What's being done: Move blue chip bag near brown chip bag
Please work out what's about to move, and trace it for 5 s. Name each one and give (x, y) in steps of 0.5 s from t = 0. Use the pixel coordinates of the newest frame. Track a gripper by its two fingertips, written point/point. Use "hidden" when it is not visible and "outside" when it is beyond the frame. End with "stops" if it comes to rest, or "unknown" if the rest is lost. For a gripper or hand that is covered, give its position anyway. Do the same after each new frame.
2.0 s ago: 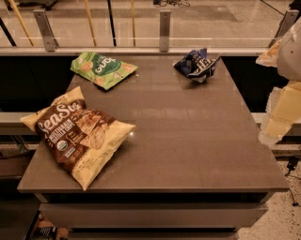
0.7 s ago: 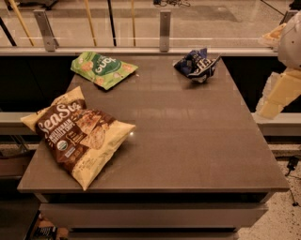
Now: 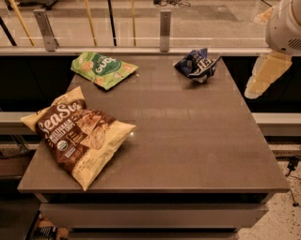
robot gripper with yellow fingers: (250, 96)/(255, 20) (239, 86)/(246, 15) (229, 83)/(236, 18) (223, 84)/(228, 24) (222, 84)/(226, 25) (217, 83)/(219, 30) (212, 82)/(213, 32) (209, 83)/(210, 36) (206, 82)/(207, 41) (204, 76)/(206, 47) (203, 71)/(205, 53)

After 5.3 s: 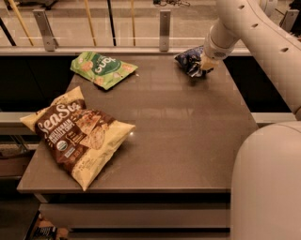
blue chip bag: (196, 61) (195, 61) (195, 56) (195, 49) (198, 44) (199, 47) (195, 54) (187, 63) (181, 77) (178, 92) (188, 98)
robot gripper with yellow fingers: (203, 67)/(204, 56) (202, 66)/(203, 56) (203, 60)/(204, 50) (206, 52)/(206, 42) (209, 47)/(210, 37) (212, 52)/(212, 42) (207, 61)/(207, 50) (198, 72)/(199, 61) (190, 90)/(192, 79) (184, 109)/(187, 100) (195, 117)/(199, 107)

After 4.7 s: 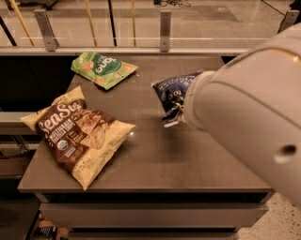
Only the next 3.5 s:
blue chip bag: (178, 95) (193, 99) (201, 102) (200, 106) (190, 112) (180, 117) (174, 122) (174, 122)
robot gripper with yellow fingers: (184, 115)/(187, 105) (200, 118)/(205, 107) (211, 120)/(216, 109) (214, 122)/(218, 111) (205, 125)/(207, 114) (196, 128)/(196, 117) (192, 133)/(191, 121) (192, 133)/(191, 122)

